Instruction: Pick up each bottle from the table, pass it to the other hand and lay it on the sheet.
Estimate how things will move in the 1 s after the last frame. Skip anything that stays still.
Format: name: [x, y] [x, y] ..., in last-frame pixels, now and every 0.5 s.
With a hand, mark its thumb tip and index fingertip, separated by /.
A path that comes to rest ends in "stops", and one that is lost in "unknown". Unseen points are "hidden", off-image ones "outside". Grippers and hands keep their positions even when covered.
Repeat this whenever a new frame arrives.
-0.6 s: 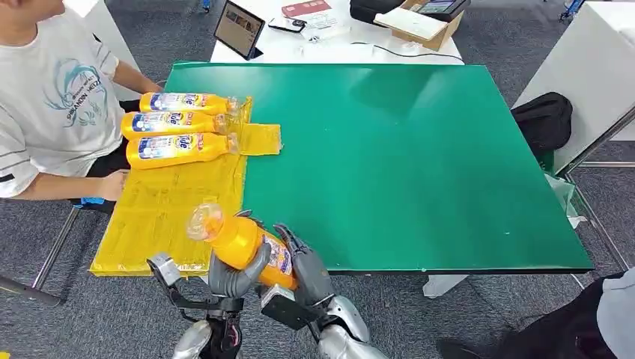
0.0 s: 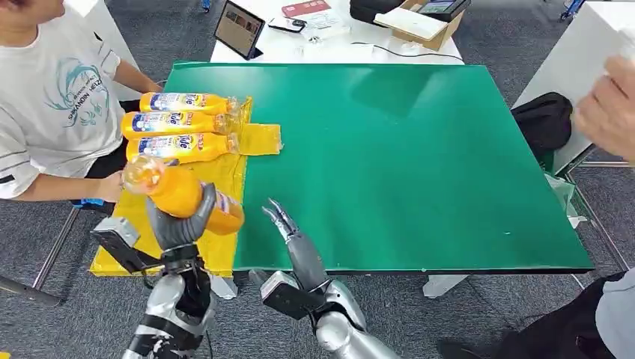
orange detergent bottle: [189, 196] [174, 175] [151, 179]
white bottle: [629, 84] [534, 87] [520, 93]
left robot hand: [209, 185]/[165, 166] [198, 174]/[162, 144] [176, 182]/[180, 155]
right robot hand: [253, 274]/[263, 207] [283, 245]/[288, 184] [287, 242]/[287, 181]
human hand on the left: [127, 172]/[136, 184] [130, 171]/[138, 182] [114, 173]/[125, 183]
human hand on the right: [631, 61]/[606, 63] [554, 59]/[528, 59] [536, 66]/[511, 67]

